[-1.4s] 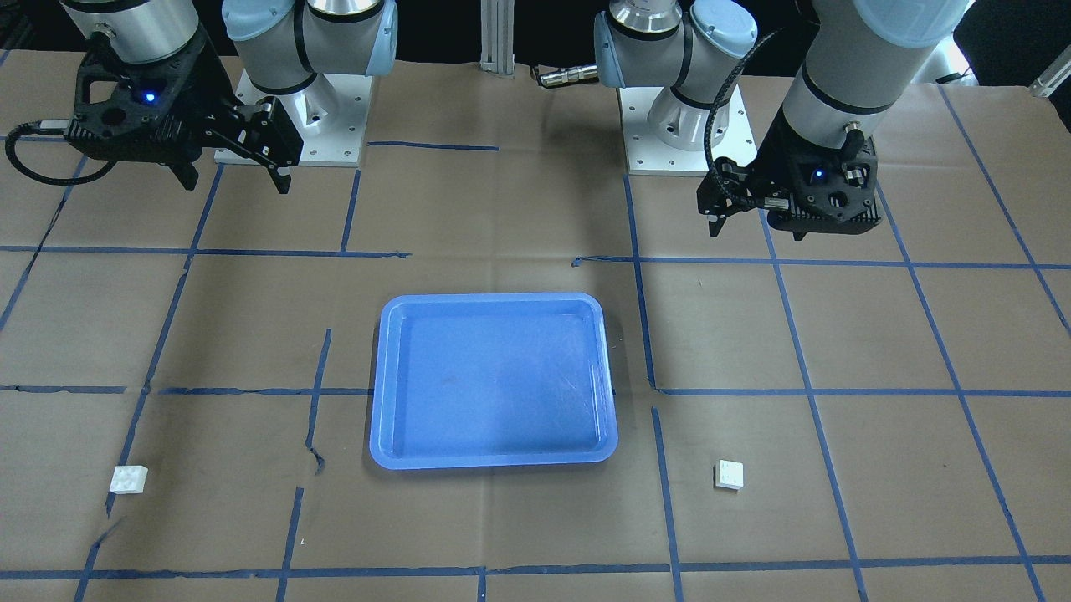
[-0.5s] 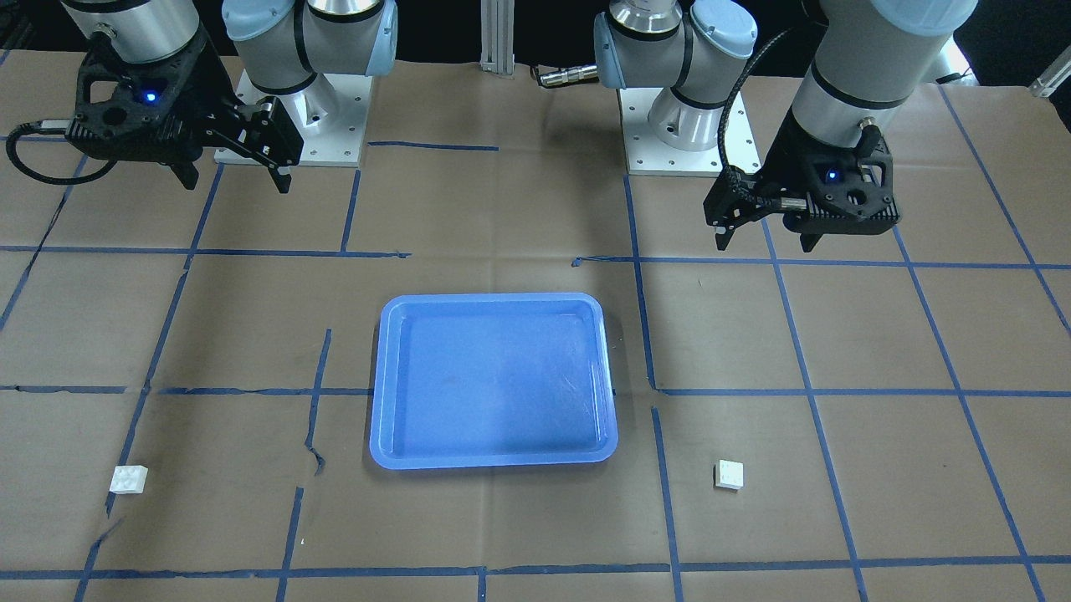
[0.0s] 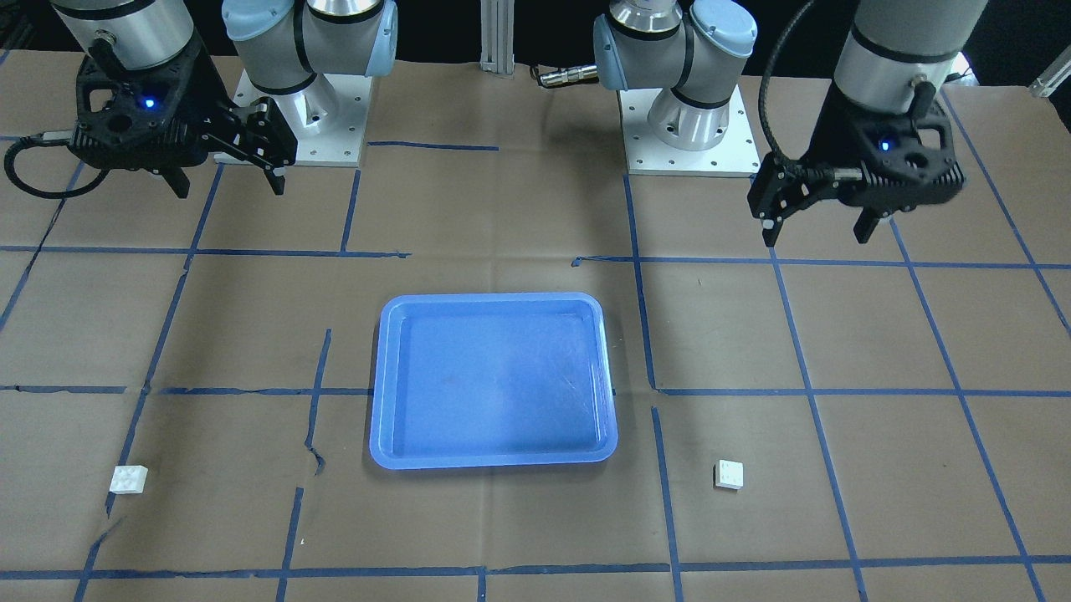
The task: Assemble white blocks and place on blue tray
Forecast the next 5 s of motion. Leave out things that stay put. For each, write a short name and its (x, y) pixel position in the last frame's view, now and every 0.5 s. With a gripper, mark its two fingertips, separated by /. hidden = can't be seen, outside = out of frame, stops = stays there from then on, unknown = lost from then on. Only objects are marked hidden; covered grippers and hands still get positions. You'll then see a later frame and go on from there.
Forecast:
small white block: (730, 475) (730, 475) (730, 475) (730, 475) (730, 475) (730, 475) (730, 475) (730, 476) (732, 478) (722, 475) (703, 465)
robot's left gripper: (846, 244)/(764, 247) (843, 325)/(768, 326) (833, 438)/(761, 436) (783, 434)/(716, 424) (757, 406)/(695, 394) (761, 431)/(699, 418) (765, 455)/(702, 442) (765, 474)/(704, 461) (751, 479)/(707, 469) (743, 477)/(719, 472) (671, 455)/(645, 452)
robot's right gripper: (277, 189)/(190, 192) (237, 196)/(148, 228) (120, 234)/(46, 293) (10, 300)/outside (5, 370)/outside (57, 418)/(26, 493) (109, 441)/(92, 509) (130, 448)/(117, 513) (131, 454)/(120, 506) (131, 463)/(124, 498) (124, 469)/(118, 495)

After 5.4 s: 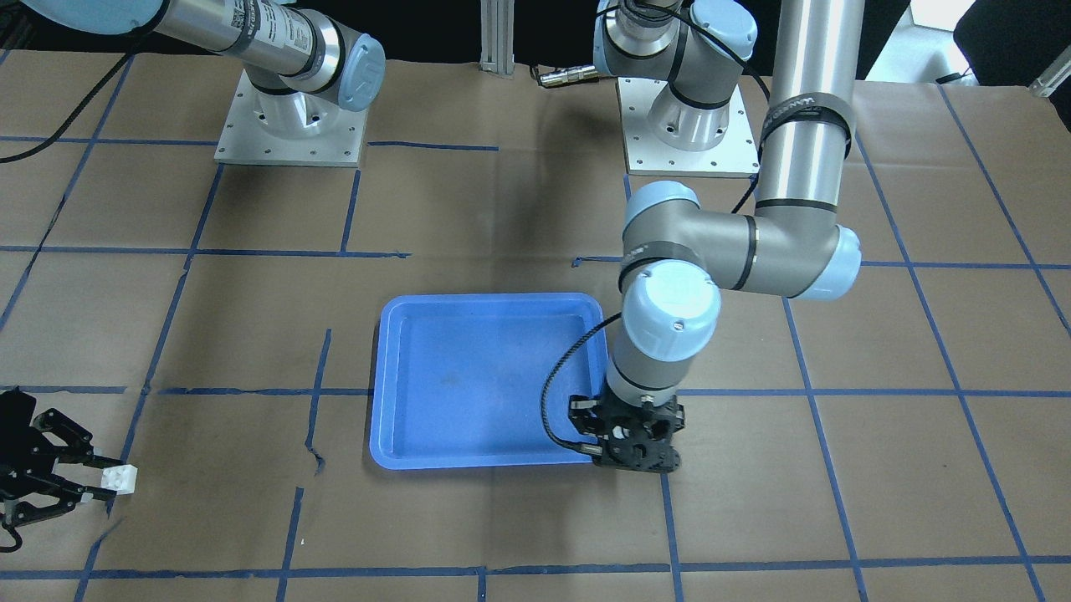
small white block: (119, 478) (139, 446) (159, 413) (182, 387) (218, 384) (253, 381) (288, 378) (314, 377) (344, 377) (414, 368) (450, 367)
robot's left gripper: (580, 423)/(555, 421) (516, 383)/(492, 382) (511, 377)/(489, 368) (512, 382)/(502, 363) (514, 377)/(511, 356) (511, 379)/(510, 359) (511, 392)/(506, 343) (549, 366)/(536, 311) (660, 266)/(615, 215) (727, 177)/(646, 158) (732, 154)/(649, 152)
robot's right gripper: (113, 463)/(107, 488) (127, 418)/(122, 445) (163, 385)/(157, 411) (195, 368)/(187, 393) (231, 369)/(223, 393) (265, 367)/(258, 391) (288, 367)/(282, 390) (310, 365)/(305, 388) (371, 366)/(366, 389) (434, 355)/(430, 377) (455, 351)/(451, 372)

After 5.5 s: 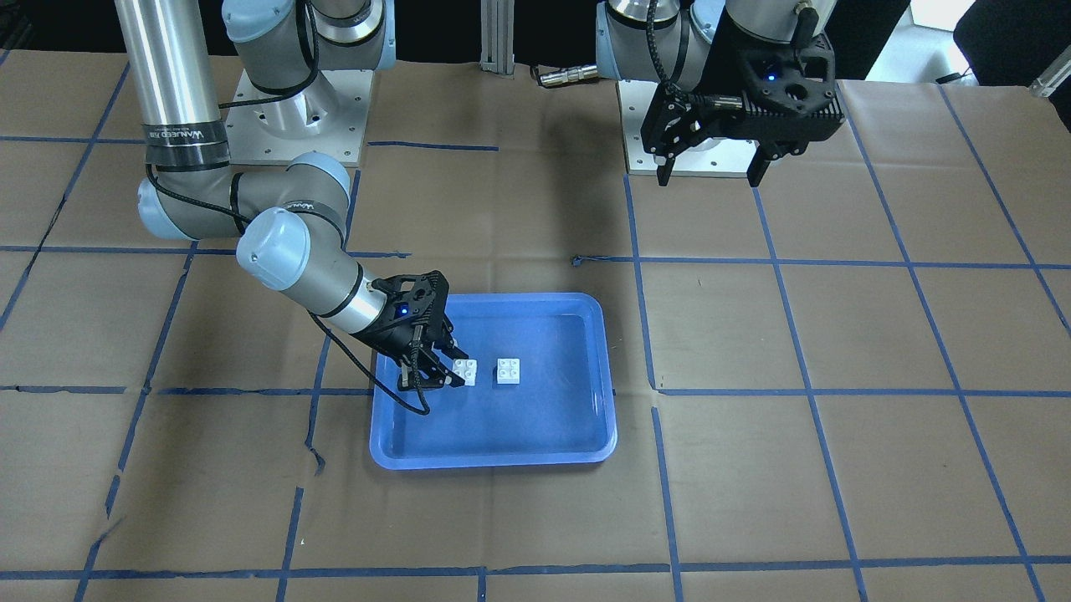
small white block: (464, 373) (473, 373) (480, 372) (484, 371) stops
robot's left gripper: (746, 182)/(664, 181) (749, 227)/(668, 227) (755, 257)/(672, 256) (741, 265)/(662, 265) (738, 274)/(660, 274) (738, 271)/(660, 271) (740, 268)/(661, 268) (739, 265)/(661, 265) (739, 263)/(661, 263) (737, 247)/(660, 247) (736, 234)/(659, 234)
robot's right gripper: (466, 360)/(462, 380) (476, 360)/(473, 381) (482, 361)/(479, 382) (485, 360)/(483, 380) (488, 358)/(486, 378) (491, 356)/(489, 376) (491, 357)/(489, 377) (491, 359)/(489, 379) (492, 357)/(490, 380) stops

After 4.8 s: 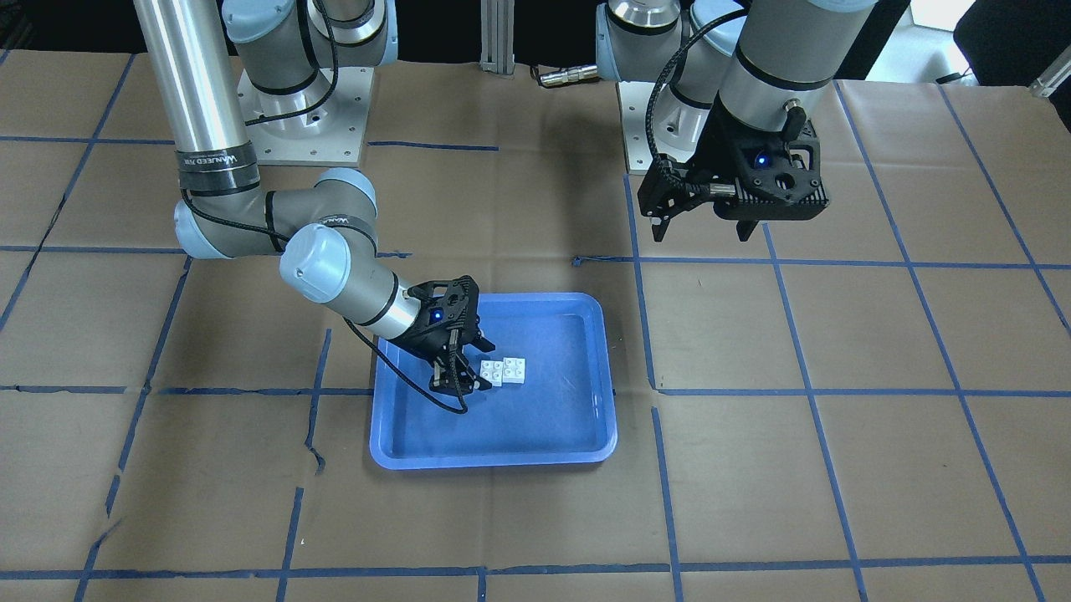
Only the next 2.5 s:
robot's right gripper: (492, 350)/(489, 385) (490, 345)/(484, 390) (464, 337)/(451, 394) (403, 324)/(359, 379) (321, 293)/(243, 321) (283, 213)/(197, 206)

